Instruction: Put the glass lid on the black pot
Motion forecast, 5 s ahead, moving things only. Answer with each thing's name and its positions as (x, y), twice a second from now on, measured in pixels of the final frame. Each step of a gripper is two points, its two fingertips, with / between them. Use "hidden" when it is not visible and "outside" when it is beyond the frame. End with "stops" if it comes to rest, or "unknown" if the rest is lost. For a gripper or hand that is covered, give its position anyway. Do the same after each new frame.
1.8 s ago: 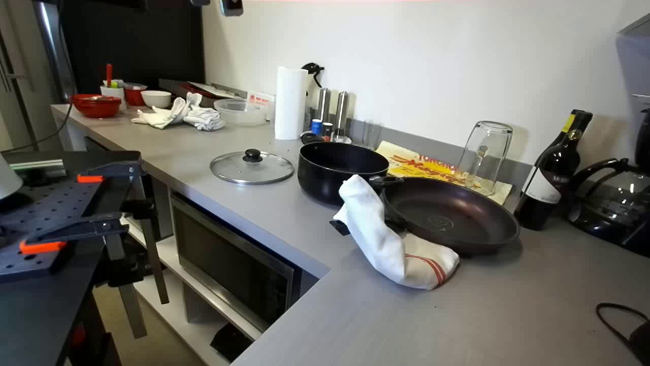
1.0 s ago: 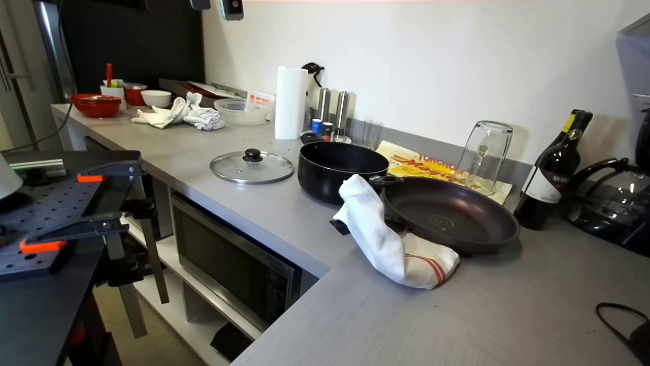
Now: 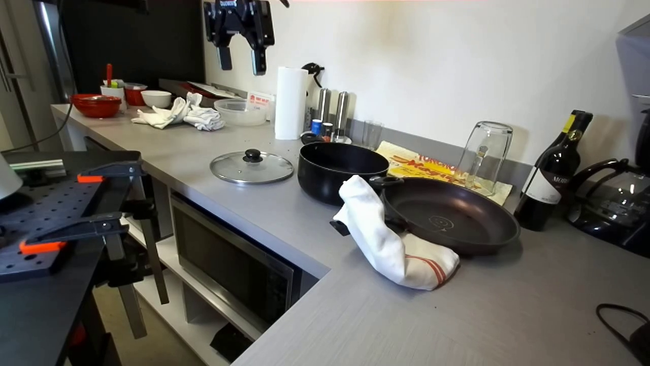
glass lid with black knob: (252, 166) (252, 166) (252, 166) (252, 166) (252, 166) (252, 165) (252, 164) (253, 163) (244, 162) (225, 158) (225, 147)
gripper: (260, 76)/(229, 72) (267, 96)/(238, 91) (274, 112)/(246, 106) (276, 131)/(249, 123) (273, 145)/(247, 137) (270, 153)/(244, 145) (265, 158)/(240, 150) (261, 159)/(246, 154) (256, 155)/(242, 150) (232, 152)/(218, 147) (232, 137)/(217, 134)

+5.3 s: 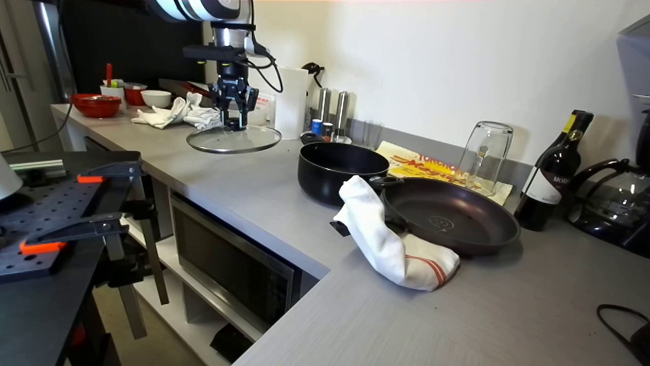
glass lid with black knob: (234, 138) (270, 122) (296, 128) (321, 136) (344, 143) (345, 149) (347, 155) (346, 153) (342, 151) stops
gripper: (242, 127)/(227, 125) (276, 111)/(261, 110) (315, 102)/(299, 102) (344, 119)/(329, 118) (352, 133)/(337, 131) (355, 141)/(340, 138) (356, 145)/(342, 142) (355, 143)/(340, 140) (351, 142)/(336, 139) (348, 142)/(333, 138) (351, 140)/(324, 133)

